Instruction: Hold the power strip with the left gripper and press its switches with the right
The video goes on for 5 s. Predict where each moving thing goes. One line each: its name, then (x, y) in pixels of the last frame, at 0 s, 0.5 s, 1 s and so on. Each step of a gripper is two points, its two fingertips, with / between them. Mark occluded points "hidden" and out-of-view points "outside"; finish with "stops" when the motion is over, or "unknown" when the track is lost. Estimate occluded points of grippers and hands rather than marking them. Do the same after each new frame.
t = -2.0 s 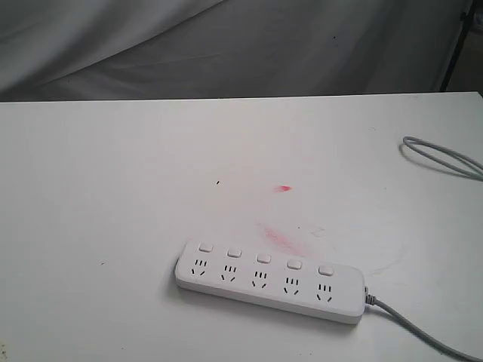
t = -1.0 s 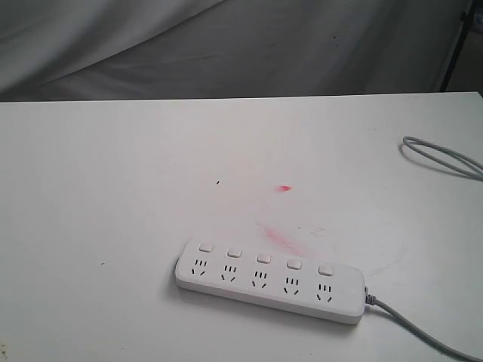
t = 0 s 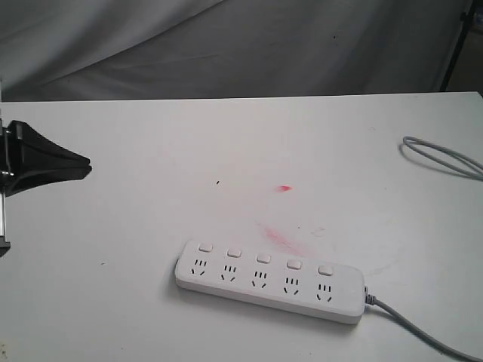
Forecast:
left gripper: (90, 161)/(91, 169) (133, 210)/(134, 218) (159, 223)/(159, 241) (172, 197)/(173, 256) (176, 199)/(173, 266) (189, 211)/(180, 271) (202, 221)/(192, 281) (201, 235)/(190, 293) (200, 235)/(191, 290) (201, 235)/(192, 289) (202, 238)/(193, 287)

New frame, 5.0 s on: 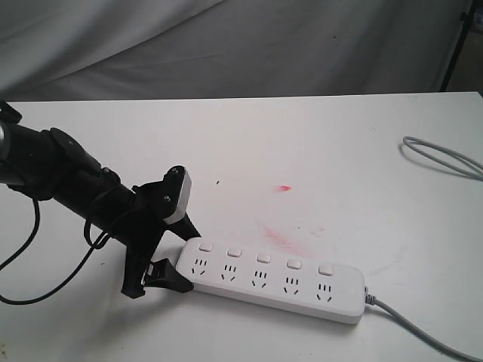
right gripper: outside outside outside outside outside (380, 154)/(383, 170) (309, 136)/(316, 149) (246, 182)/(251, 191) (216, 214)/(220, 221) (211, 225)/(215, 230) (203, 225)/(207, 231)

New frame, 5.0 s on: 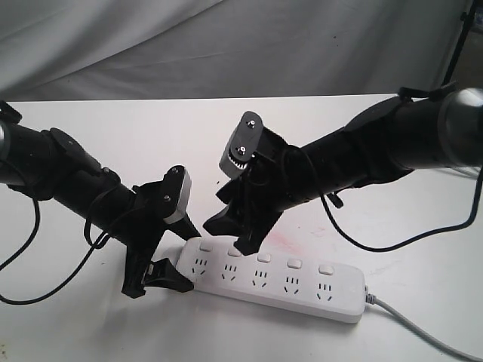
right gripper: (203, 225)/(207, 231) (200, 241)/(203, 246) (196, 238)/(199, 242) (196, 237)/(199, 241) (196, 239)/(199, 243) (193, 241)/(197, 246) (193, 240)/(196, 245) (194, 239)/(197, 243) (203, 238)/(206, 242) (223, 234)/(226, 239) (226, 238)/(229, 242)

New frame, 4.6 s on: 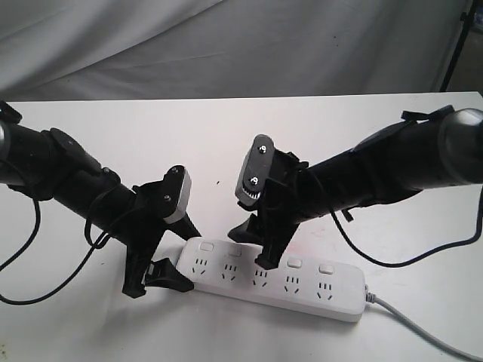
right gripper: (227, 234)/(230, 238) (225, 239)/(228, 244) (224, 244)/(227, 249) (222, 246)/(225, 252) (222, 246)/(225, 251) (225, 246)/(228, 251) (235, 243)/(238, 247) (245, 238)/(248, 243) (248, 242)/(251, 247) (252, 245)/(255, 250) (254, 248)/(257, 253)

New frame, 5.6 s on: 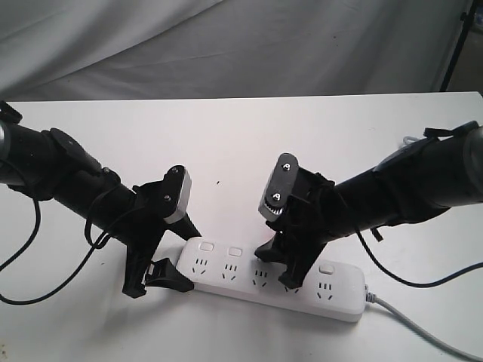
right gripper: (254, 252)/(257, 257) (274, 235)/(277, 241) (280, 247)/(283, 252) (286, 255)/(289, 260) (286, 255)/(289, 260) (281, 254)/(284, 259) (300, 249)/(303, 255) (315, 249)/(318, 255) (316, 257)/(319, 263) (318, 261)/(321, 267) (320, 257)/(323, 262)

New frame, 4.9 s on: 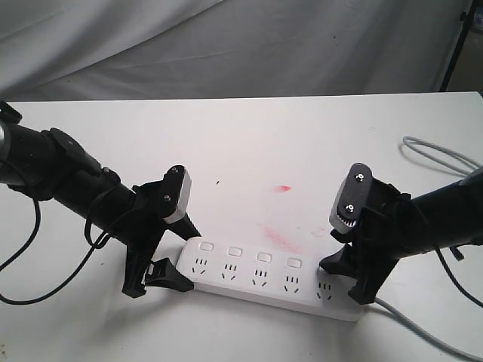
right gripper: (319, 262)/(322, 268) (321, 233)/(325, 239) (342, 164)/(337, 177) (374, 152)/(369, 164) (412, 143)/(406, 159) outside outside outside outside outside outside

